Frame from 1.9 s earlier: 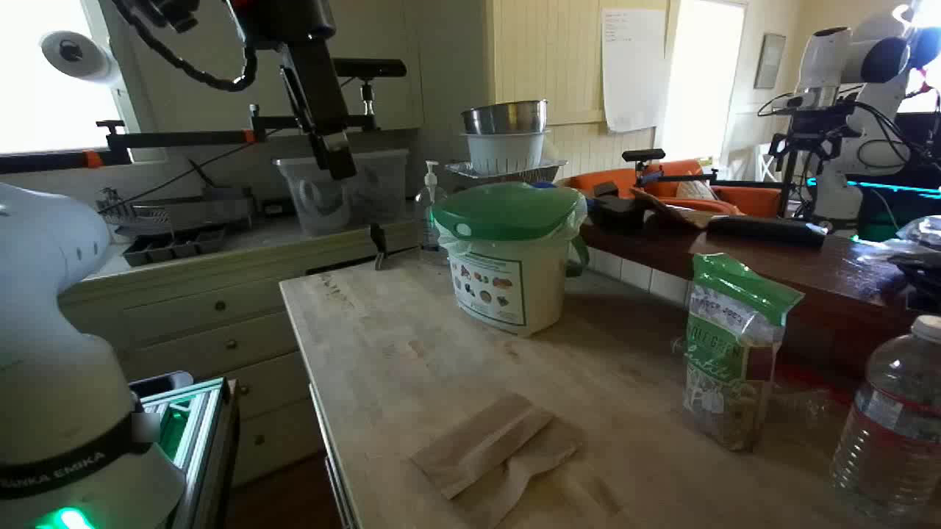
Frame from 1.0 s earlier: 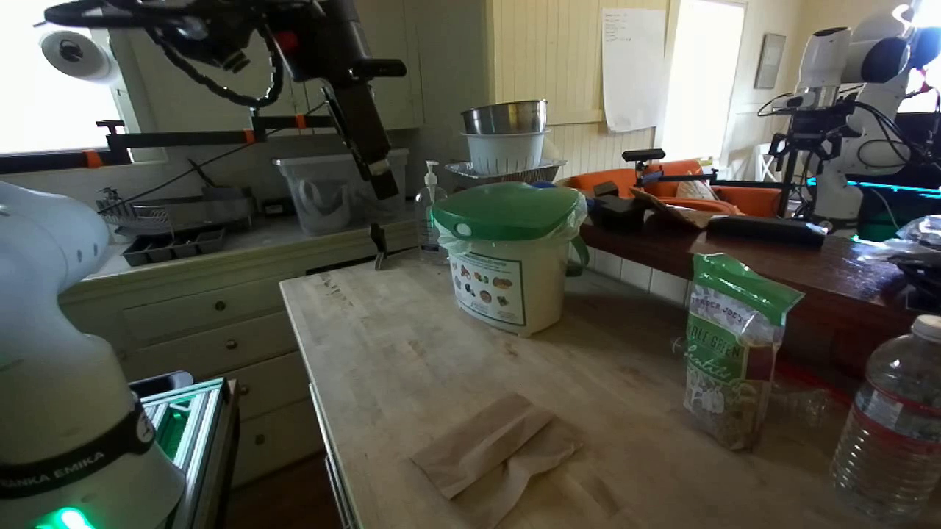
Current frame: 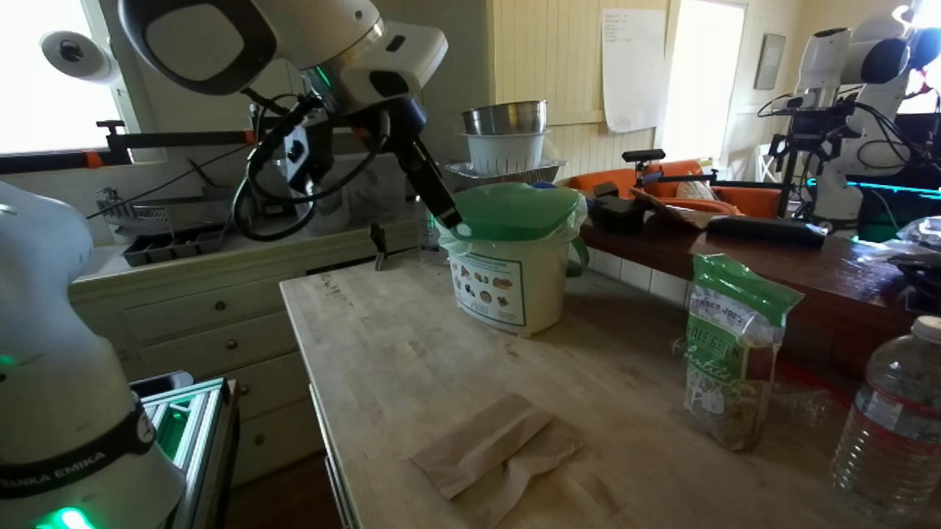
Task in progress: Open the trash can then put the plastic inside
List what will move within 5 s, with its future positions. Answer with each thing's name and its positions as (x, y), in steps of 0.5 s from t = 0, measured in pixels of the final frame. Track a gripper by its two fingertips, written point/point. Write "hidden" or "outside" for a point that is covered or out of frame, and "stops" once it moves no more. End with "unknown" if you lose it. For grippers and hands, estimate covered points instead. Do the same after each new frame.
gripper: (455, 223)/(434, 188) (454, 232)/(437, 192) (452, 243)/(445, 196) (456, 240)/(453, 191) (458, 249)/(458, 201) (467, 241)/(463, 194) (468, 241)/(463, 194) (465, 224)/(457, 179) (464, 239)/(462, 193) (461, 236)/(460, 190) (458, 232)/(459, 185)

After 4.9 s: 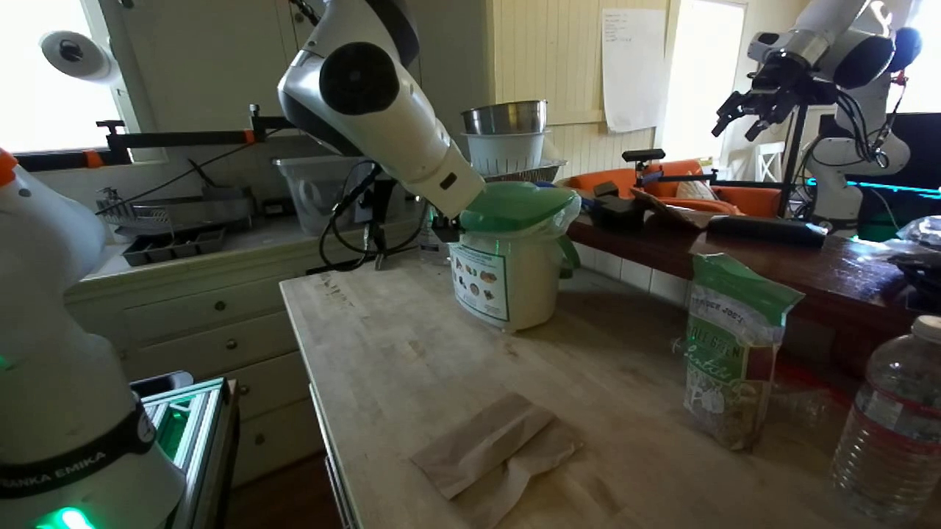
green trash can lid: (503, 206) (502, 205) (501, 198) (504, 181) (509, 168) (514, 157) (519, 147) (527, 142) (533, 138) (536, 134) (540, 132)
gripper: (458, 231)/(459, 184) (453, 233)/(457, 186) (452, 213)/(454, 165) (453, 189)/(448, 142) (462, 164)/(448, 121) (474, 149)/(452, 110) (489, 139)/(462, 105) (508, 132)/(477, 102) (515, 121)/(481, 96) (521, 109)/(484, 88) (530, 103)/(492, 83)

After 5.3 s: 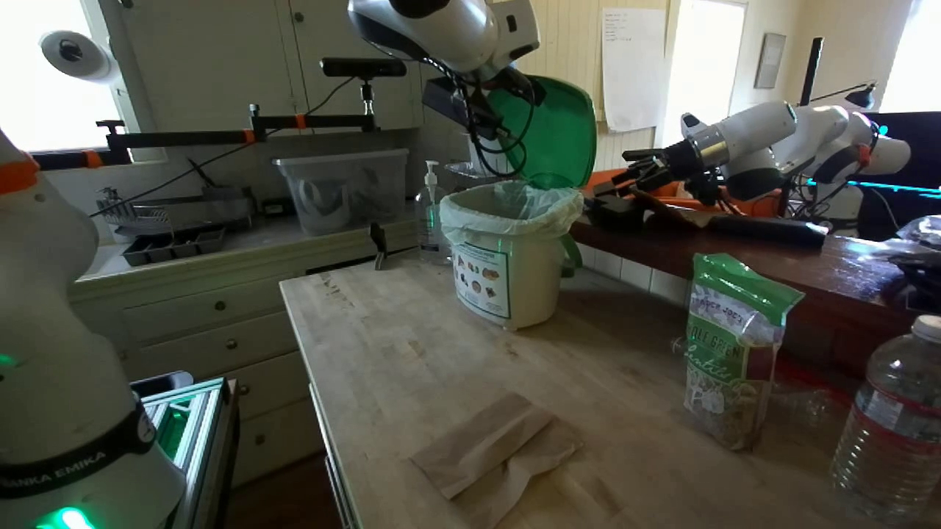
gripper: (533, 101)/(494, 82) (530, 90)/(491, 73) (527, 93)/(489, 77) (518, 99)/(481, 84) (504, 93)/(466, 79) (489, 98)/(453, 85) (478, 122)/(446, 108) (479, 176)/(456, 153) (462, 193)/(450, 166) (460, 217)/(453, 189) (480, 234)/(473, 205)

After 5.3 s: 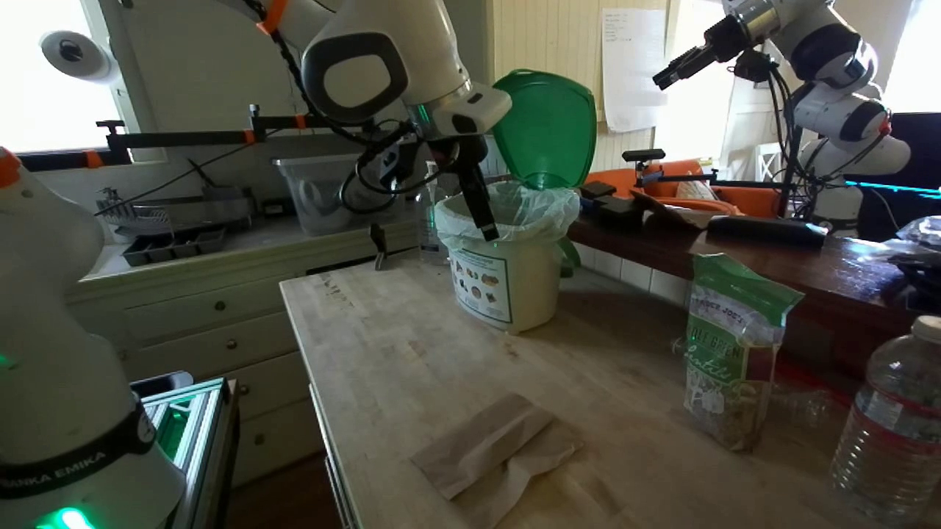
white trash can: (506, 256) (503, 254) (475, 256) (442, 263) (442, 272) (441, 281) stops
green trash can lid: (541, 129) (534, 129) (496, 130) (443, 134) (432, 135) (422, 135) stops
gripper: (493, 237)/(483, 209) (501, 246)/(494, 224) (489, 251)/(486, 243) (487, 258)/(484, 255) (496, 267)/(493, 265) (516, 261)/(498, 253) (525, 240)/(484, 224) (514, 201)/(474, 184) (488, 250)/(459, 216) (468, 341)/(453, 285) (471, 344)/(456, 288)

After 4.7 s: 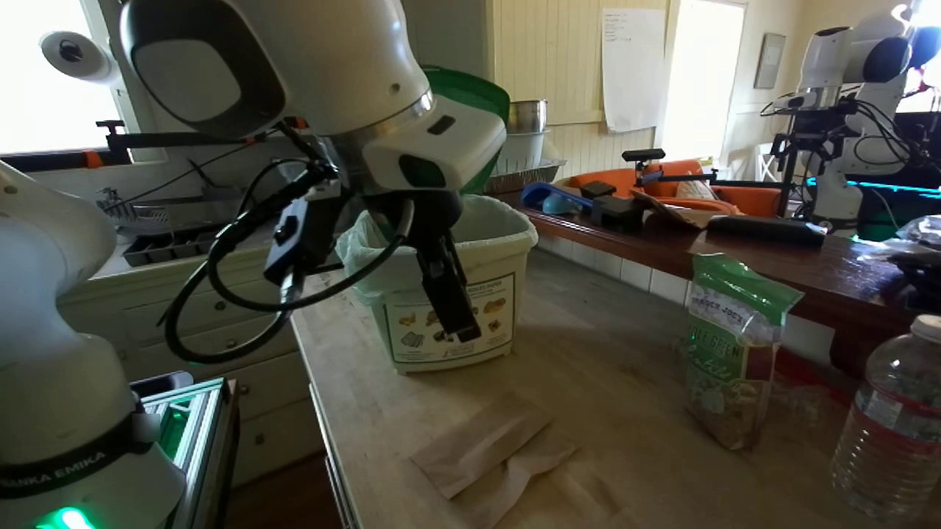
brown paper napkin: (496, 456) (496, 456) (496, 456) (496, 456) (496, 456) (500, 460) (537, 504) (548, 514) (542, 493) stops
gripper: (471, 336)/(455, 281) (472, 388)/(460, 326) (466, 466)/(452, 396) (489, 494)/(467, 426) (487, 477)/(475, 446) (501, 484)/(501, 483) outside outside (545, 519)/(543, 512) (547, 510)/(525, 461) (546, 512)/(512, 442)

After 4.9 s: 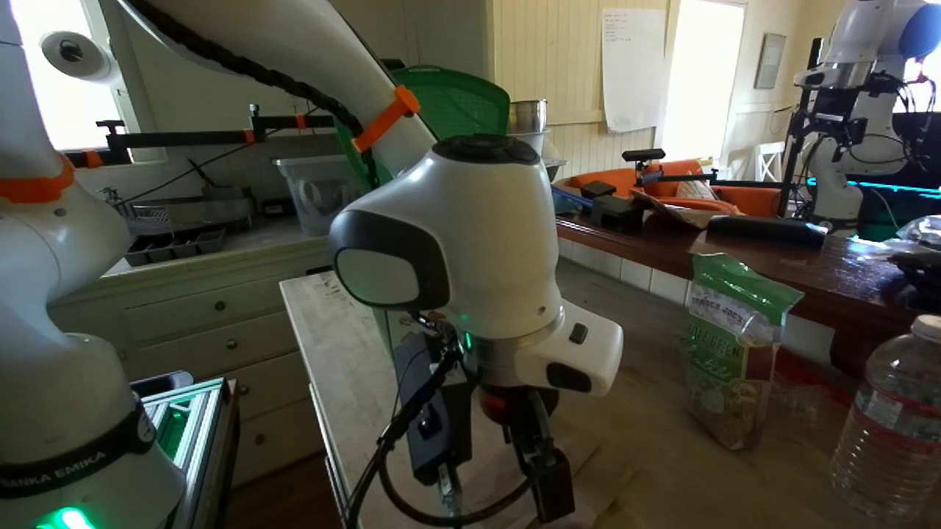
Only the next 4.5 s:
brown paper napkin: (538, 491) (547, 492) (553, 497) (556, 512) (553, 476) (542, 416) (532, 334) (494, 263) (460, 217) (445, 204)
gripper: (547, 512)/(513, 442) (546, 511)/(519, 459) (553, 525)/(547, 512) (548, 520)/(548, 519) (534, 469)/(534, 468) (535, 418)/(534, 417) (530, 333)/(529, 333) (493, 257)/(493, 257) (462, 219)/(461, 219) (443, 205)/(443, 205)

